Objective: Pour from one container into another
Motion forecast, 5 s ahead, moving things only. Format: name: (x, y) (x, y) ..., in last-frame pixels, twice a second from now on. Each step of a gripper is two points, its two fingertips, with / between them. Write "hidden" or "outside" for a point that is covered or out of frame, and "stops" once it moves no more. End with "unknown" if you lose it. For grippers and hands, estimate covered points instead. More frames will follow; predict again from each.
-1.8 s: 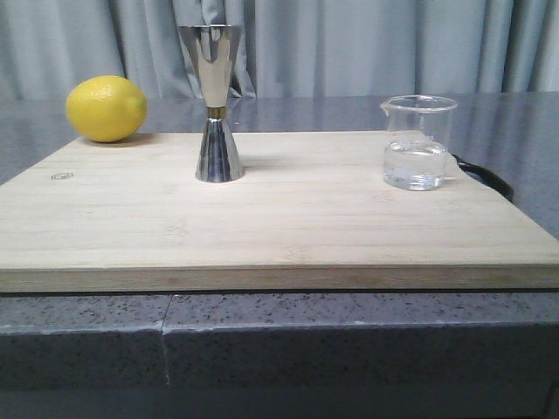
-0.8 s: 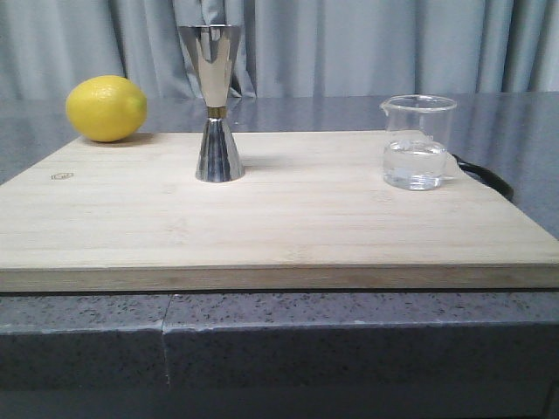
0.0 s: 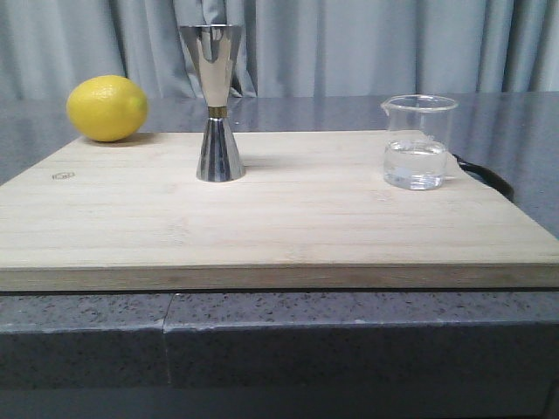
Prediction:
robot's left gripper: outside outside outside outside outside outside (63, 82)/(101, 75) (169, 98)/(189, 94) (204, 93)/(219, 87) (249, 80)/(264, 75) (255, 74)/(262, 72)

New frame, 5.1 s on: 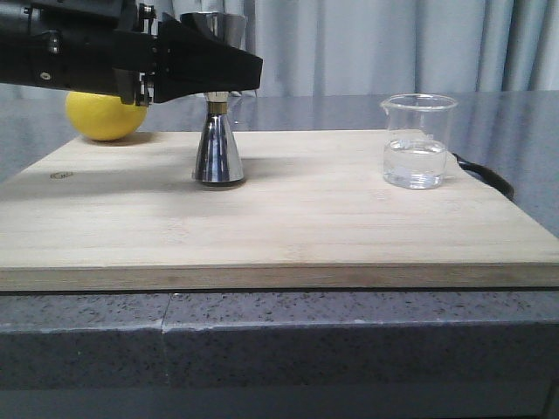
steel double-cone jigger: (216, 99) (219, 74) (222, 62) stops
small clear glass beaker: (418, 142) (418, 142) (418, 142) (418, 142) (418, 142) (418, 142) (414, 142) (413, 139) (386, 38) hidden hidden
robot's left gripper: (255, 74)/(262, 72) (258, 54)/(265, 52) (261, 38)/(268, 36) stops
robot's right gripper: outside outside outside (397, 44)/(464, 46) (385, 117)/(456, 113) (354, 130)/(421, 124) (349, 146)/(409, 138) (359, 145)/(401, 140) (341, 31)/(385, 30) outside outside

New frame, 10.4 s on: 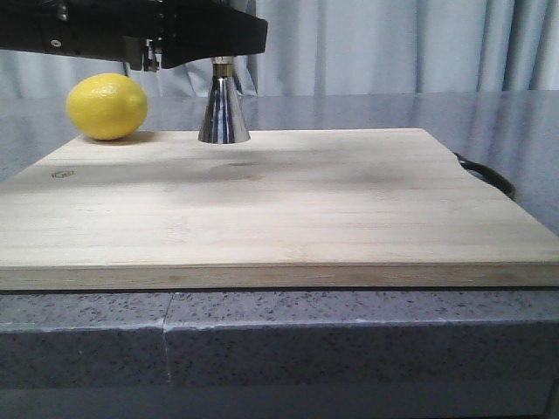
small clear glass beaker: hidden hidden hidden hidden hidden (462, 17) (440, 58) (417, 99) (404, 115) (401, 119) (401, 120)
robot's right gripper: outside outside outside outside outside (443, 24)/(485, 30) (405, 71)/(444, 74) (379, 101)/(416, 100) (364, 120)/(400, 117) (360, 125)/(398, 122) (358, 137)/(411, 130)

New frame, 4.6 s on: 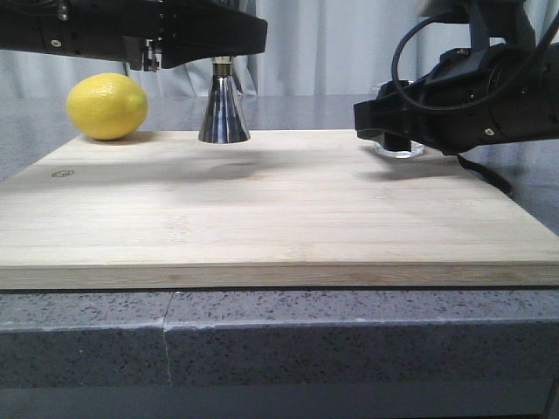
steel double-cone jigger: (222, 62) (222, 62) (222, 62) (222, 62) (222, 63) (225, 96) (226, 99) stops
robot's left gripper: (261, 37)/(268, 35) (261, 37)/(268, 35) (261, 37)/(268, 35) (261, 37)/(268, 35) (261, 37)/(268, 36) (264, 73)/(271, 75) (264, 75)/(272, 77) (229, 85)/(245, 89) outside outside outside
robot's right gripper: (359, 127)/(399, 122) (365, 140)/(420, 133) (458, 129)/(530, 121) (545, 26)/outside (547, 27)/outside (545, 21)/outside (545, 20)/outside (547, 20)/outside (546, 19)/outside outside outside

